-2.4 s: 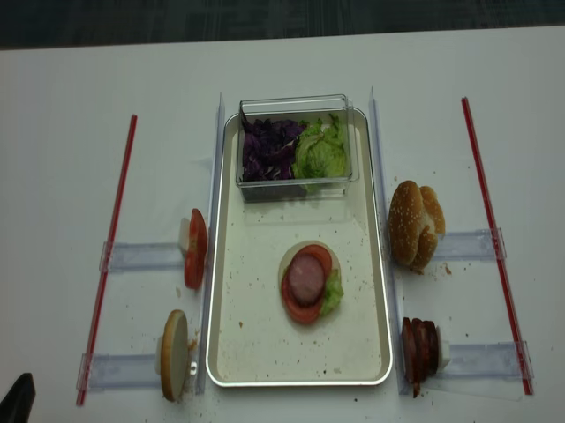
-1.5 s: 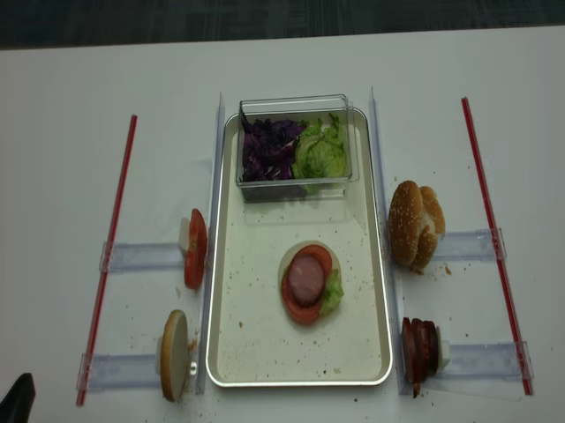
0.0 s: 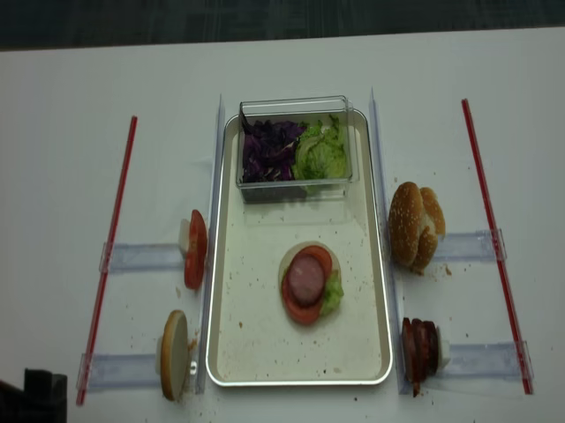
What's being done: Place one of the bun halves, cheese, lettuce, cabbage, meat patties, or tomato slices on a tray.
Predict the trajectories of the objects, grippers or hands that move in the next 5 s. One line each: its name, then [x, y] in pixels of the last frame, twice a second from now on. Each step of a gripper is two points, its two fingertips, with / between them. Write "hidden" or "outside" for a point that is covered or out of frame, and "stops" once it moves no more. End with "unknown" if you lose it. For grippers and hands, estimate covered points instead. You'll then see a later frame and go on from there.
black robot gripper: [0, 401]/[53, 397] [5, 405]/[69, 400] [11, 409]/[85, 404] [50, 256]/[110, 254] [85, 158]/[136, 157] [100, 148]/[149, 145] [152, 125]/[199, 133] [222, 125]/[263, 141] [244, 132]/[281, 154] [251, 134]/[283, 158] [255, 139]/[283, 165]

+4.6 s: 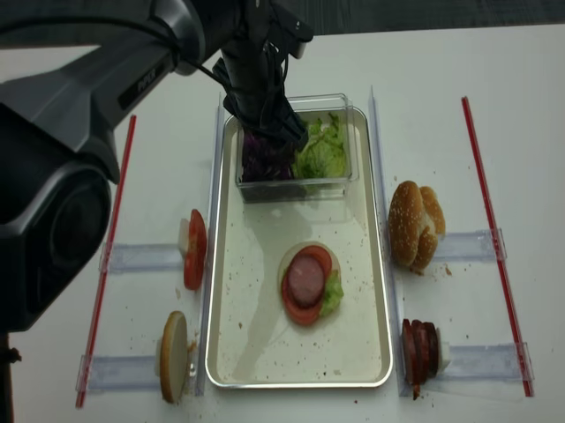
purple cabbage strip: [278, 152] [278, 152] [278, 152] [277, 153] [275, 154] [273, 150] [270, 142] [269, 138] [266, 137] [252, 165] [263, 196]
black robot gripper: [252, 134]/[282, 159] [256, 141]/[283, 166] [260, 145]/[285, 171] [264, 149]/[284, 170] [269, 154]/[280, 165] [271, 152]/[276, 157] [268, 142]/[273, 147] [268, 138]/[273, 143] [264, 137]/[269, 143] [250, 163]/[256, 169] [261, 194]/[266, 199]

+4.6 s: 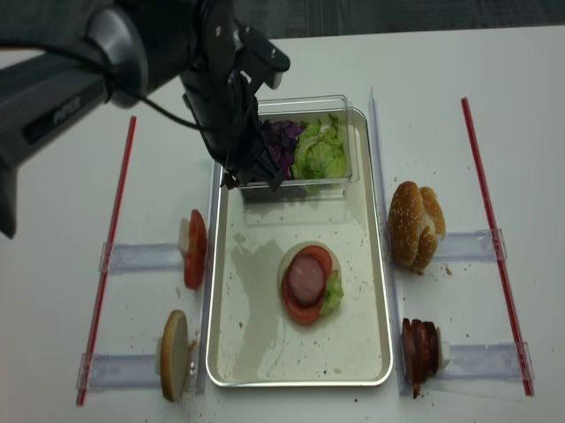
purple cabbage strip: [249, 172] [266, 202] [283, 232] [300, 261] [303, 263] [301, 268] [301, 272] stops
black robot gripper: [247, 170]/[252, 175] [264, 200]/[269, 205] [281, 230]/[286, 235] [298, 260]/[303, 265] [300, 261]/[305, 266] [298, 267]/[304, 272] [292, 260]/[309, 277] [286, 253]/[314, 282] [248, 224]/[283, 252] [198, 186]/[238, 208] [148, 148]/[193, 164]

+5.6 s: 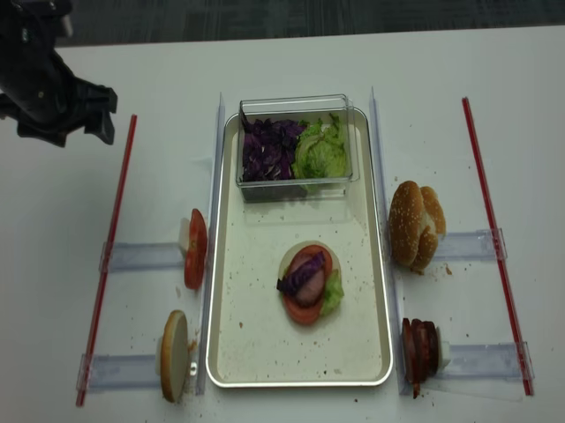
black robot gripper: [62, 146]/[111, 145] [62, 169]/[111, 166] [48, 217]/[102, 214] [22, 292]/[85, 287] [5, 357]/[72, 351] [0, 385]/[64, 381] [0, 379]/[54, 376] stops

